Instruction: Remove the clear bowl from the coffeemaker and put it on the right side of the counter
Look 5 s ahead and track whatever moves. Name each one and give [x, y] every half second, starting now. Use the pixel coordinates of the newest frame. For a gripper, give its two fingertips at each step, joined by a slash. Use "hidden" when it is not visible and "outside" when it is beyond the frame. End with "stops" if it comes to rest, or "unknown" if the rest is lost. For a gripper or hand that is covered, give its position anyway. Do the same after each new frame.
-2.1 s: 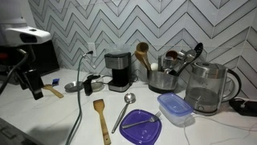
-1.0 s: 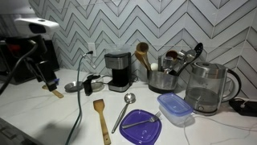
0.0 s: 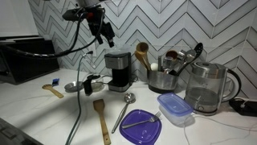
clear plastic bowl: [118, 50] [118, 50] [118, 50] [118, 50] [118, 50] [115, 47] [107, 38] [102, 24] [109, 34] [125, 63] [149, 101]
gripper: [112, 47]/[102, 44] [116, 45]/[108, 42] [120, 48]/[114, 44] [122, 51]/[117, 47] [121, 55]/[119, 53] [118, 53]/[118, 53] [107, 45]/[107, 44] [99, 27]/[99, 27] [91, 31]/[92, 31] [97, 79]/[100, 77] [117, 121]/[120, 119]

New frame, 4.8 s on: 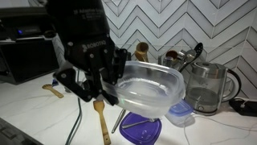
clear plastic bowl: [143, 89] [159, 120] [162, 124] [171, 130] [209, 142] [224, 142] [224, 142] [223, 142] stops
gripper: [111, 107]/[114, 105] [122, 140]/[125, 138] [124, 143]/[127, 142] outside outside outside outside outside outside/[203, 143] [165, 132]/[168, 111] [137, 113]/[135, 96]

